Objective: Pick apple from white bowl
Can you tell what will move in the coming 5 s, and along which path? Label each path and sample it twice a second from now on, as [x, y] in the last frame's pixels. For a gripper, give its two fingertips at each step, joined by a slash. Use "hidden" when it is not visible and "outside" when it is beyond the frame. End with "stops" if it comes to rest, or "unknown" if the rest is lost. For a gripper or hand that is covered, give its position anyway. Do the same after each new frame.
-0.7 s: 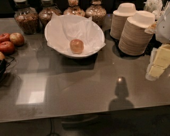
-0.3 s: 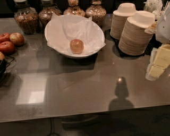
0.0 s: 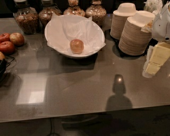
robot gripper with yellow fingers: [147, 75]/[142, 30] [133, 64]/[127, 22] [126, 59]/[121, 18] [118, 56]/[114, 15] [103, 49]/[100, 11] [93, 44]/[89, 15] [87, 44]/[82, 18] [84, 46]/[79, 21] [82, 49]/[77, 25] [81, 52]/[75, 30] [81, 54]/[75, 34]

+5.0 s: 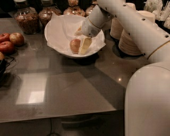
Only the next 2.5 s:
red-yellow apple: [77, 46] [77, 46] [76, 46] [76, 46] [76, 47] [73, 39]
robot gripper with yellow fingers: [81, 54]/[75, 34] [79, 54]/[75, 38] [78, 54]/[75, 40] [77, 54]/[74, 41] [77, 54]/[74, 41] [75, 47]/[71, 33]

